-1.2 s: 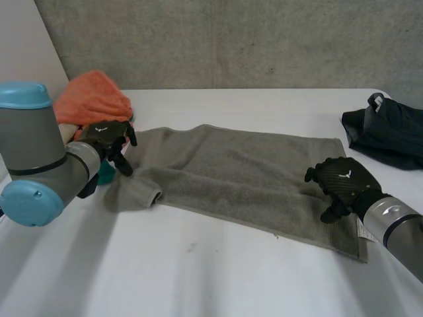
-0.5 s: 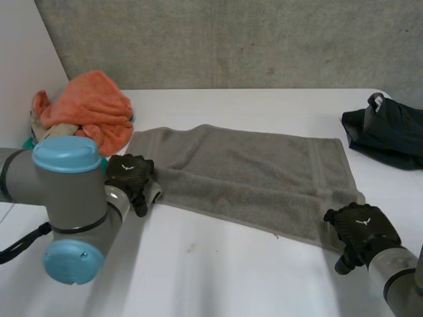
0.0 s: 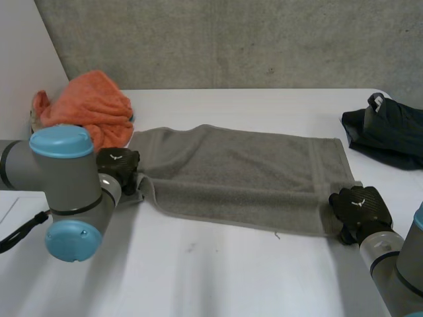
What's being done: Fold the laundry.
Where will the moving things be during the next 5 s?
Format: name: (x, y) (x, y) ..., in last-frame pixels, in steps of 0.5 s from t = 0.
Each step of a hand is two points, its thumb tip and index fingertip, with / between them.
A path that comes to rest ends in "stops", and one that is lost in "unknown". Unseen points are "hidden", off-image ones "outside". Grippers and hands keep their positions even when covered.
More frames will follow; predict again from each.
gray towel: (241, 179) (237, 182) (234, 185) (231, 170) (231, 170) (230, 100) (228, 70) (230, 139) (232, 159) stops
left black-gloved robot hand: (131, 191)/(136, 172) (126, 187)/(133, 169) (122, 184)/(129, 166) (140, 138)/(146, 121) (142, 143)/(151, 123) (119, 73)/(126, 58) (107, 61)/(112, 48) (124, 178)/(133, 151) (121, 210)/(131, 172) (116, 205)/(121, 172) (117, 203)/(117, 181)
right black-gloved robot hand: (343, 238)/(334, 211) (355, 208)/(346, 189) (368, 178)/(358, 168) (348, 146)/(337, 119) (329, 160)/(322, 131) (360, 80)/(354, 63) (374, 58)/(368, 49) (354, 157)/(349, 145) (360, 178)/(355, 165) (364, 178)/(360, 165) (363, 179)/(359, 166)

